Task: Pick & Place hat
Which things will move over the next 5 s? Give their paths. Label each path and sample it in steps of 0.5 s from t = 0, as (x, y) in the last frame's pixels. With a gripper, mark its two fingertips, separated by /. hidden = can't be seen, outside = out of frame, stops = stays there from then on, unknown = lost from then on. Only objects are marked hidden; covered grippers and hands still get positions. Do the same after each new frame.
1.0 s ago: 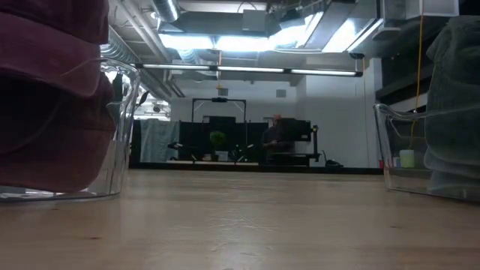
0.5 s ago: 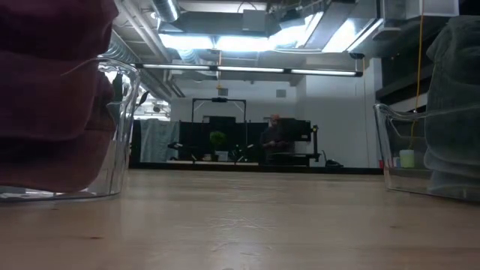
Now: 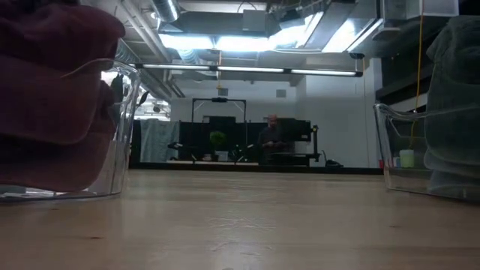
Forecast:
maroon baseball cap: (49, 72) (49, 74) (51, 74) (56, 75) (60, 77) (60, 81) stops
robot's left gripper: (31, 15)/(27, 10) (11, 15)/outside outside outside outside outside outside outside outside outside outside
robot's right gripper: outside outside outside outside outside outside outside outside (370, 8)/(355, 32) (365, 52)/(356, 67) (367, 89)/(360, 99)

